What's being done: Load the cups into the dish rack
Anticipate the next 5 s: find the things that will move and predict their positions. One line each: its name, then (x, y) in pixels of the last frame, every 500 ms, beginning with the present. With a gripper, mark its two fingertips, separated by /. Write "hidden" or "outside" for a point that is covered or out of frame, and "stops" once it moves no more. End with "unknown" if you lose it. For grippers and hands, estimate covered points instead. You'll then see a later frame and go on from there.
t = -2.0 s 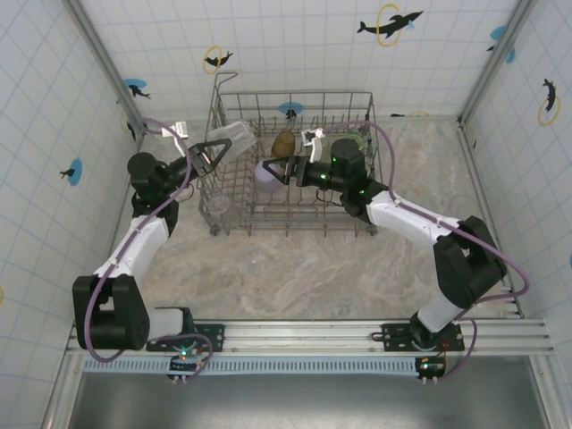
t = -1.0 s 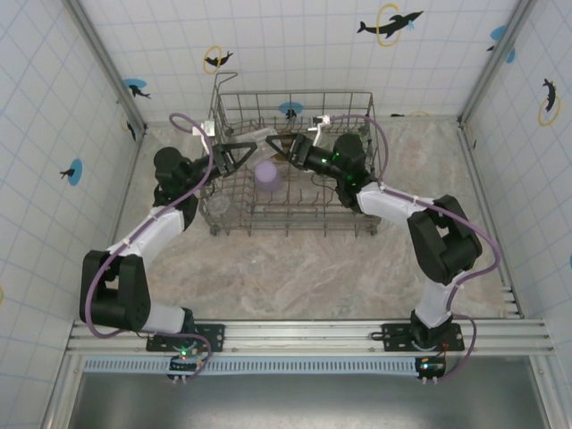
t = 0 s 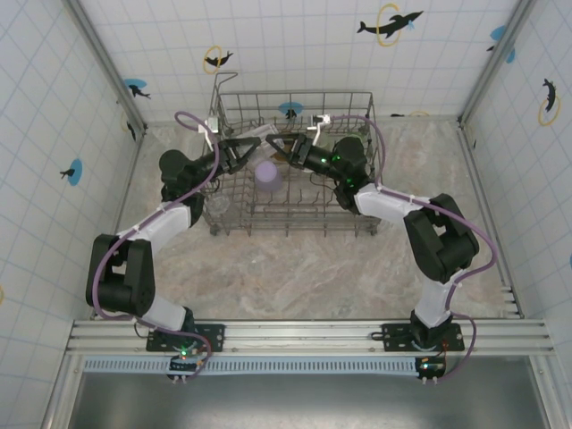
clear faceted plastic cup: (260, 145) (264, 145) (266, 151) (258, 149) (245, 146) (236, 153) (229, 159) (227, 162) (227, 170) (226, 176) (225, 179)
left gripper: (261, 139)/(256, 148) (255, 132)/(248, 149) (230, 126)/(225, 150) (203, 132)/(203, 156) (189, 146)/(193, 166) (187, 164)/(191, 182) (185, 175)/(190, 191) stops
right gripper: (266, 138)/(273, 154) (269, 138)/(274, 152) (268, 146)/(273, 157) (255, 147)/(262, 157) (239, 146)/(250, 153) (227, 157)/(244, 155) (220, 165)/(239, 158) (219, 168)/(238, 161) (219, 175)/(238, 167) (218, 180)/(237, 173) (217, 183)/(237, 176)

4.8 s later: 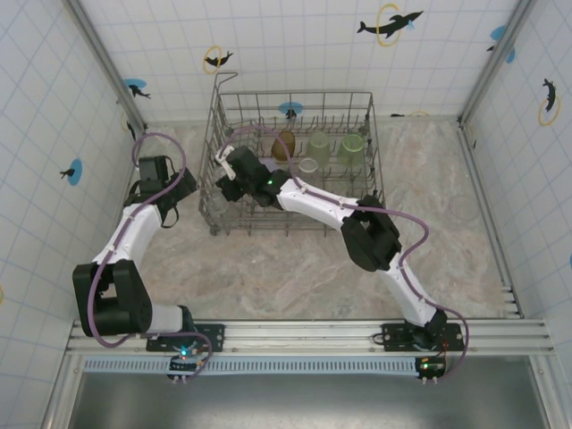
right gripper: (217, 183)/(237, 176) (217, 183)/(237, 176) (214, 185)/(237, 177) (213, 184)/(238, 175) (209, 183)/(242, 173) (204, 183)/(245, 170) (209, 172)/(252, 155) (227, 158)/(271, 139) (273, 152)/(319, 139) (331, 151)/(379, 148) (374, 158)/(423, 161)

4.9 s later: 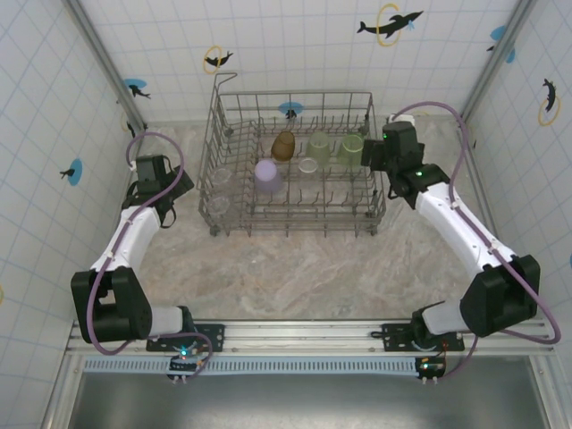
clear faceted plastic cup: (458, 210) hidden hidden hidden hidden hidden hidden hidden hidden (371, 129) (342, 126)
left gripper: (182, 173)/(188, 190) (179, 176)/(184, 193) (178, 178)/(183, 195) (175, 175)/(181, 192) (175, 172)/(181, 190) (176, 169)/(183, 189) (176, 158)/(184, 179) (183, 142)/(189, 164) (198, 126)/(197, 149) (213, 114)/(205, 137) (231, 110)/(222, 133)
right gripper: (366, 154)/(416, 156) (409, 175)/(455, 184) (429, 191)/(471, 204) (435, 200)/(468, 212) (437, 199)/(464, 209) (433, 191)/(459, 201) (423, 171)/(444, 181) (408, 147)/(423, 160) (391, 134)/(400, 147) (368, 123)/(374, 137) (342, 120)/(346, 134)

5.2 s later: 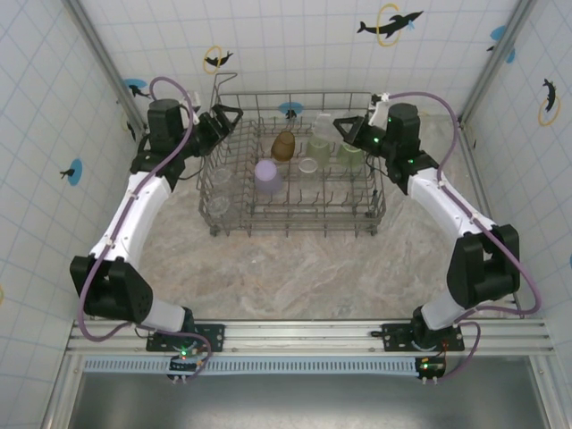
clear faceted plastic cup: (332, 128) (316, 127) (299, 127) (294, 129) (287, 132) (286, 133) (278, 134) (256, 131) (244, 136) (233, 139) hidden
left gripper: (242, 111)/(231, 133) (260, 109)/(249, 133) (269, 112)/(258, 135) (275, 111)/(266, 136) (279, 114)/(269, 139) (281, 116)/(271, 138) (276, 116)/(268, 135) (258, 113)/(253, 132) (248, 121)/(243, 139) (240, 129)/(234, 145) (240, 134)/(231, 148)
right gripper: (333, 122)/(337, 135) (322, 122)/(324, 135) (307, 123)/(309, 136) (302, 125)/(305, 138) (297, 128)/(300, 141) (295, 129)/(299, 144) (298, 135)/(305, 152) (309, 145)/(317, 162) (315, 159)/(324, 173) (320, 170)/(329, 183) (322, 173)/(331, 186)

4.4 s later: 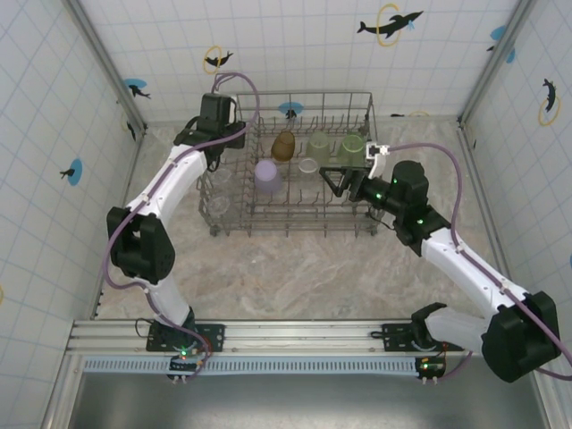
left gripper: (240, 128)/(235, 145) (240, 133)/(232, 147) (240, 138)/(228, 150) (240, 143)/(225, 153) (241, 139)/(226, 149) (241, 146)/(226, 156) (241, 147)/(224, 156) (243, 150)/(218, 156) (245, 150)/(214, 156) (244, 154)/(211, 159) (242, 157)/(210, 159)
right gripper: (320, 170)/(329, 182) (321, 173)/(330, 185) (323, 176)/(332, 188) (324, 179)/(333, 190) (324, 180)/(333, 191) stops

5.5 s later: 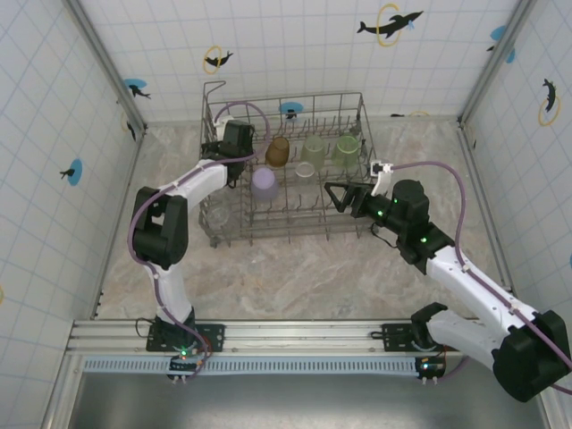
left gripper: (242, 158)/(210, 157) (243, 158)/(210, 157) (251, 154)/(217, 151) (256, 142)/(218, 140) (251, 124)/(206, 128) (218, 124)/(167, 138) (174, 160)/(124, 183) (174, 200)/(129, 224) (182, 224)/(140, 248) (187, 227)/(146, 248) (192, 225)/(151, 243)
right gripper: (324, 184)/(333, 195) (324, 184)/(333, 195) (324, 184)/(333, 195) (325, 185)/(334, 195) (329, 186)/(337, 197) (343, 186)/(349, 198) (373, 179)/(372, 198) (407, 186)/(398, 207) (411, 201)/(402, 222) (409, 205)/(414, 224) (408, 207)/(430, 223)

